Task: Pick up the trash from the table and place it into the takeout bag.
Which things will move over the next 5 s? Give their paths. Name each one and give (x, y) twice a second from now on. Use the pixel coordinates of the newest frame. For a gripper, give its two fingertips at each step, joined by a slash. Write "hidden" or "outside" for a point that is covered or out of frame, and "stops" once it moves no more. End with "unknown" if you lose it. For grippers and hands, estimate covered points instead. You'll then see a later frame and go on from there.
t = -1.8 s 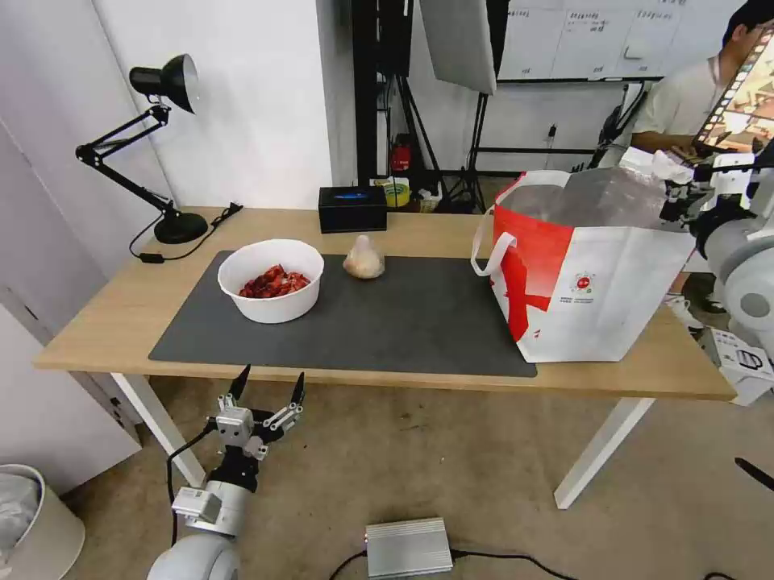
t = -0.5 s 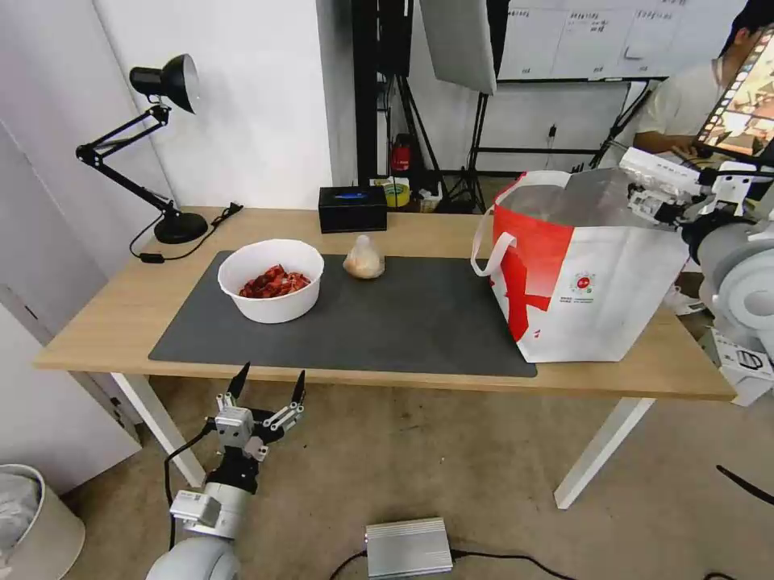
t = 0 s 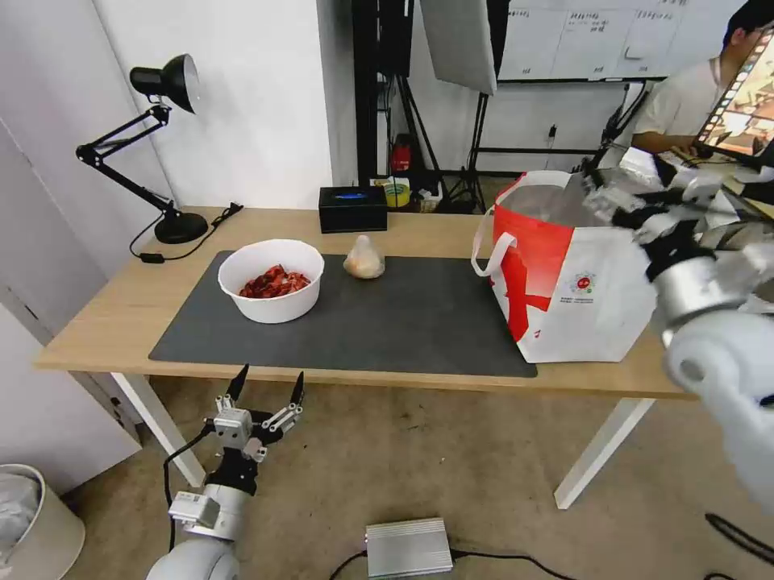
robot's left gripper: (245, 368)/(302, 375) (244, 370)/(301, 376) (242, 372)/(300, 377) (238, 372)/(294, 380) (235, 374)/(291, 382) (236, 374)/(292, 381) (235, 372)/(292, 379) (234, 371)/(292, 377) (235, 375)/(293, 380) (232, 374)/(290, 379) (229, 373)/(288, 376)
robot's right gripper: (646, 161)/(578, 169) (613, 253)/(548, 260) (592, 320)/(530, 324) (566, 357)/(506, 362) (558, 365)/(499, 371) (555, 367)/(497, 373) (553, 366)/(495, 372) (541, 334)/(484, 342) (521, 297)/(468, 307) (494, 259)/(445, 267) (455, 236)/(410, 242)

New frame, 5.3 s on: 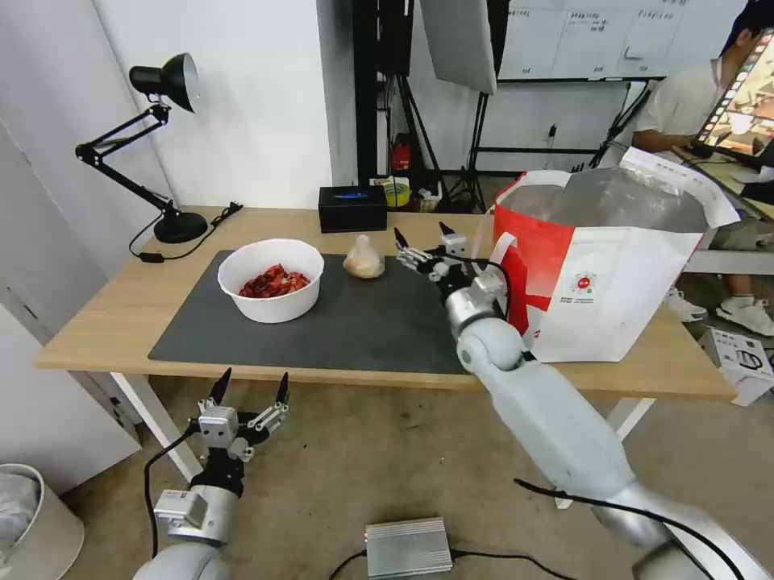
crumpled plastic glove: (364, 259) (364, 259) (364, 259) (364, 259) (364, 259) (364, 259) (365, 258) (369, 258) (369, 260) (381, 236) (394, 205)
robot's right gripper: (439, 224)/(395, 230) (410, 230)/(369, 236) (394, 230)/(354, 236) (389, 235)/(350, 241) (386, 250)/(348, 255) (388, 256)/(351, 262) (384, 260)/(359, 264) (377, 262)/(370, 263) (375, 264)/(375, 264) (393, 245)/(393, 245) (405, 208)/(404, 208)

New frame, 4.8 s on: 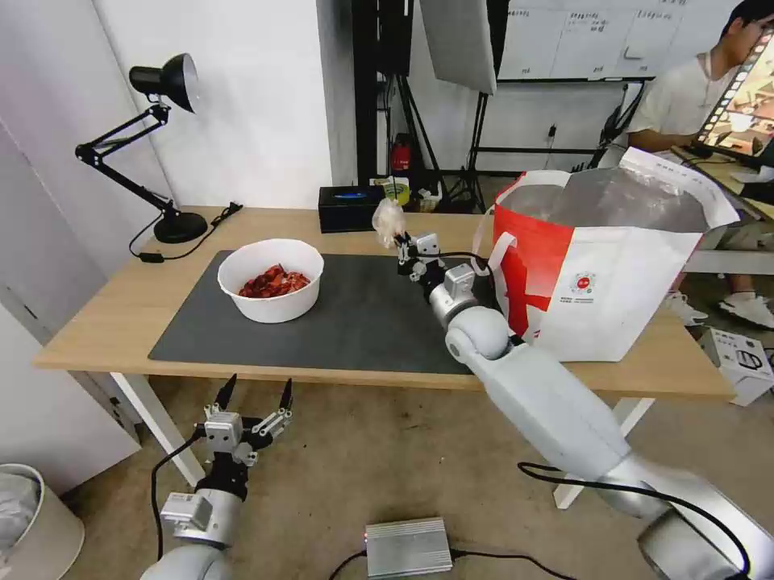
crumpled plastic glove: (388, 222) (450, 158) (554, 107) (619, 115) (642, 146) (643, 170) (633, 191) (600, 213) (602, 211) hidden hidden
robot's right gripper: (394, 228)/(394, 228) (446, 168)/(446, 168) (575, 94)/(574, 94) (615, 127)/(615, 127) (653, 153)/(653, 153) (650, 177)/(649, 177) (660, 186)/(631, 186) (676, 191)/(618, 190) (676, 204)/(624, 192) (665, 203)/(619, 184) (643, 163)/(586, 159)

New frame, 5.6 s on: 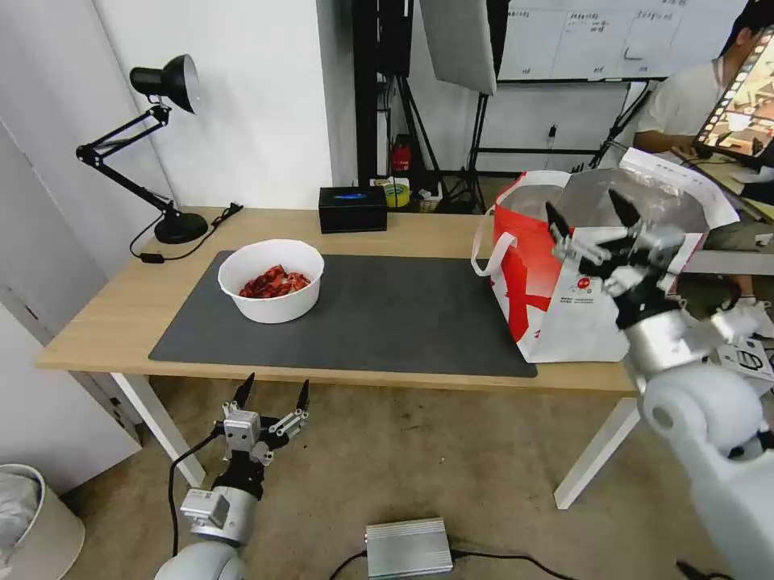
robot's left gripper: (251, 377)/(308, 383) (253, 374)/(309, 380) (250, 368)/(306, 375) (247, 366)/(302, 372) (249, 365)/(304, 372) (244, 355)/(298, 361) (232, 306)/(284, 311) (225, 263)/(273, 271) (203, 240)/(251, 248) (207, 245)/(252, 255) (219, 256)/(262, 264)
robot's right gripper: (608, 198)/(547, 211) (593, 285)/(534, 294) (573, 352)/(517, 356) (566, 362)/(509, 367) stops

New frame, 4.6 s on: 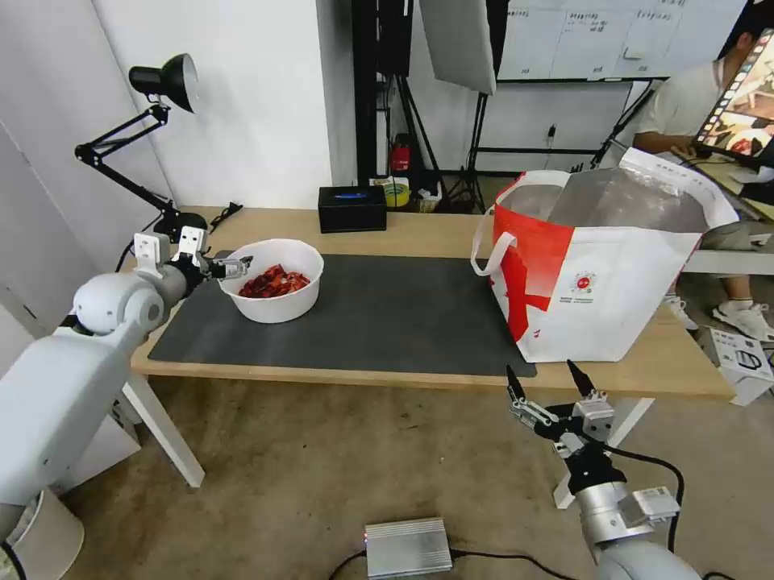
white bowl of crayfish shells: (271, 280) (271, 280) (272, 281) (276, 284) (281, 286) (287, 291) (294, 296) (301, 301) (318, 301) (339, 298) (376, 278)
robot's left gripper: (207, 247)/(252, 256) (220, 257)/(263, 264) (224, 259)/(265, 266) (230, 268)/(265, 273) (240, 275)/(254, 277) (249, 274)/(249, 274) (255, 278)/(255, 278) (263, 276)/(263, 276) (277, 271)/(277, 271) (302, 264)/(302, 264) (337, 238)/(337, 238)

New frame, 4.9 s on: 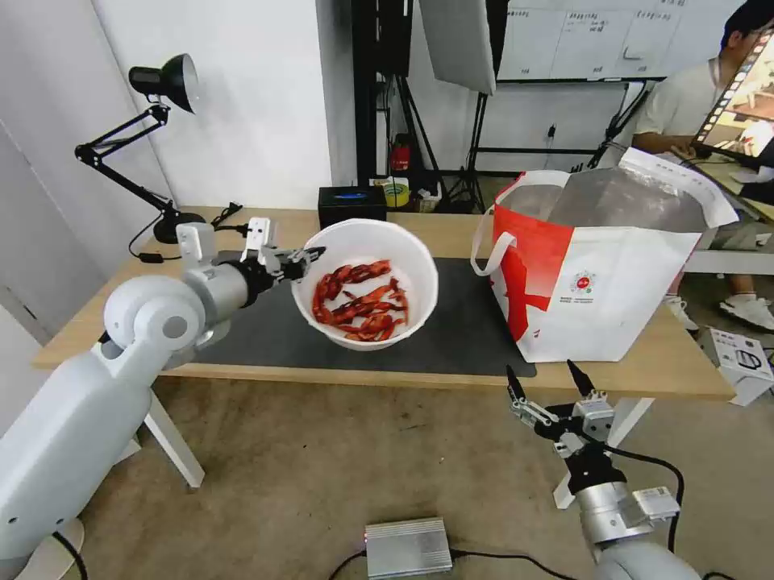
white bowl of crayfish shells: (365, 284) (420, 254) (465, 231) (509, 207) (555, 184) (584, 167) (591, 160) (597, 153) (598, 165) (594, 188) (588, 202)
robot's left gripper: (328, 243)/(328, 243) (378, 211)/(378, 211) (424, 186)/(424, 186) (457, 154)/(457, 154) (499, 139)/(499, 139) (530, 128)/(530, 128) (547, 121)/(547, 121) (536, 119)/(536, 119) (531, 134)/(531, 134) (532, 157)/(532, 157) (526, 165)/(539, 166)

